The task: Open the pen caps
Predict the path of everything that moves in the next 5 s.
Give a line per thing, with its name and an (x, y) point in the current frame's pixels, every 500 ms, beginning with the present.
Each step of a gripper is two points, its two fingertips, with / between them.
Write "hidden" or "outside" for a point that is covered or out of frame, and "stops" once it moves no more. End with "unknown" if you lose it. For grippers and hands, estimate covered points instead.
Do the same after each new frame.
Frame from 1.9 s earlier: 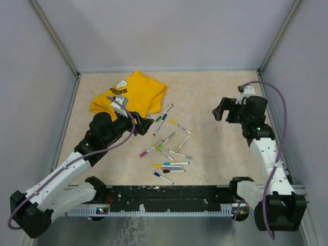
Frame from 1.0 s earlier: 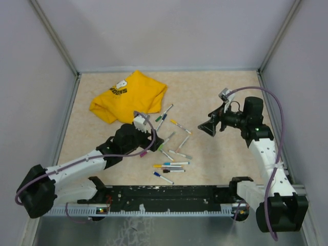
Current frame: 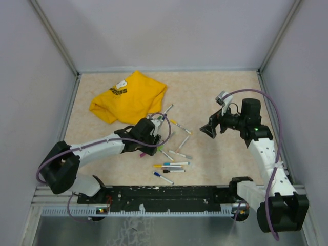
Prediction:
magenta pen cap: (143, 154) (144, 155) (144, 155) (148, 155) (163, 157) (176, 161) (177, 161) (176, 159) (173, 149) (169, 138) (168, 134)
white pen with magenta tip: (154, 147) (153, 146) (152, 145) (156, 145) (171, 147) (186, 153) (188, 156) (188, 156) (185, 149) (181, 141) (180, 139)
robot's left gripper: (147, 146)/(156, 151) (146, 149)/(151, 152) (147, 150)/(149, 151) (149, 149)/(149, 149) (171, 154)/(171, 154) (184, 159)/(184, 159) (185, 158)/(185, 158) (177, 149)/(180, 156) (162, 142)/(167, 153) (154, 136)/(158, 150) (164, 134)/(167, 142)
robot's right gripper: (200, 128)/(210, 117) (200, 128)/(210, 117) (200, 129)/(210, 117) (199, 131)/(207, 119) (196, 145)/(197, 129) (192, 156)/(187, 143) (191, 152)/(190, 150) (191, 153)/(190, 151) (189, 151)/(188, 150) (182, 144)/(182, 143) (181, 143)/(181, 142)

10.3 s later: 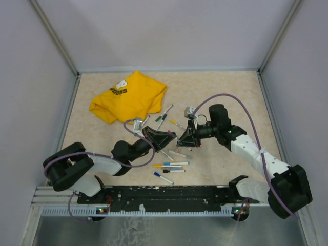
magenta pen cap: (172, 134) (171, 136) (170, 133) (165, 119) (165, 91) hidden hidden hidden hidden (184, 101) (184, 101)
white pen with magenta tip: (182, 142) (181, 145) (180, 143) (181, 137) (192, 130) (198, 116) (196, 114) (193, 116) (192, 116) (191, 117) (189, 118)
robot's left gripper: (175, 134)/(175, 134) (173, 131)/(174, 133) (175, 135)/(175, 135) (166, 113)/(166, 113) (167, 93)/(167, 93) (192, 89)/(192, 89) (184, 97)/(184, 97) (182, 100)/(183, 100) (180, 102)/(182, 102) stops
robot's right gripper: (176, 144)/(176, 143) (175, 148)/(175, 148) (175, 146)/(175, 145) (176, 142)/(176, 141) (187, 131)/(187, 130) (201, 120)/(202, 119) (195, 119)/(196, 119) (190, 118)/(191, 118) stops

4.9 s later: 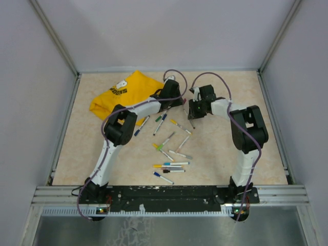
yellow pen cap: (173, 121) (173, 121) (173, 121) (173, 121) (173, 121) (173, 121) (173, 121) (174, 121) (171, 119) (168, 117) (165, 118)
white pen with yellow tip: (183, 128) (183, 128) (183, 128) (183, 128) (183, 128) (183, 128) (183, 128) (182, 128) (181, 127) (178, 126) (176, 127)
robot's left gripper: (180, 102)/(183, 102) (177, 104)/(181, 103) (171, 103)/(178, 105) (148, 110)/(160, 117) (139, 118)/(153, 123) (138, 118)/(152, 123) (137, 119)/(151, 123) (136, 120)/(150, 124) (137, 119)/(150, 124) (149, 126)/(157, 132) (156, 123)/(161, 128)
robot's right gripper: (189, 119)/(192, 118) (189, 119)/(192, 118) (186, 116)/(190, 114) (183, 120)/(188, 115) (178, 125)/(182, 121) (179, 127)/(180, 125) (179, 128)/(181, 126) (180, 127)/(180, 126) (178, 121)/(178, 121) (176, 121)/(176, 120) (172, 124)/(172, 124)

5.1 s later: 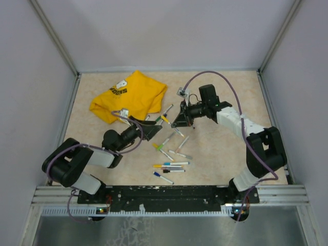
yellow pen cap: (165, 119) (164, 120) (163, 122) (163, 123) (164, 125) (165, 125) (166, 125) (167, 124) (167, 123) (164, 120) (142, 93)
white pen with yellow tip: (175, 128) (174, 130) (173, 131) (172, 133) (172, 135) (172, 137) (173, 135) (174, 134) (174, 133) (172, 130) (168, 125)
robot's left gripper: (156, 122)/(161, 126) (164, 117)/(170, 117) (167, 116)/(167, 116) (164, 118)/(164, 118) (167, 120)/(168, 120) (167, 119)/(167, 119) (159, 115)/(163, 119) (164, 119)/(169, 121) (168, 120)/(168, 120) (163, 114)/(163, 114) (145, 91)/(145, 91)
robot's right gripper: (172, 125)/(172, 125) (171, 126)/(171, 125) (169, 128)/(170, 127) (167, 132)/(168, 129) (165, 136)/(165, 134) (164, 137)/(163, 136) (166, 135)/(166, 135) (166, 134)/(166, 133) (166, 134)/(166, 133) stops

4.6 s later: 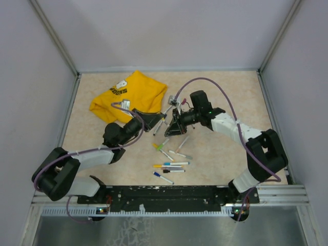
yellow pen cap: (162, 119) (135, 84) hidden hidden hidden hidden hidden hidden hidden hidden hidden
white pen with yellow tip: (172, 128) (167, 124) (194, 112) (196, 113) (198, 113) (198, 114) (196, 116) stops
robot's left gripper: (162, 113)/(162, 113) (136, 82)/(136, 82) (140, 106)/(140, 106) (138, 119)/(138, 119) (140, 121)/(140, 121) (140, 121)/(140, 121) (140, 121)/(140, 121) (141, 121)/(141, 121) (141, 121)/(141, 121) (141, 121)/(141, 121) (166, 111)/(166, 111)
robot's right gripper: (165, 134)/(165, 134) (164, 134)/(164, 133) (189, 118)/(190, 118) (197, 122)/(199, 121) (196, 121)/(198, 120) (196, 121)/(198, 120) (195, 121)/(198, 120) (195, 121)/(198, 120) (195, 121)/(198, 121) (196, 119)/(198, 118) (198, 108)/(200, 108)

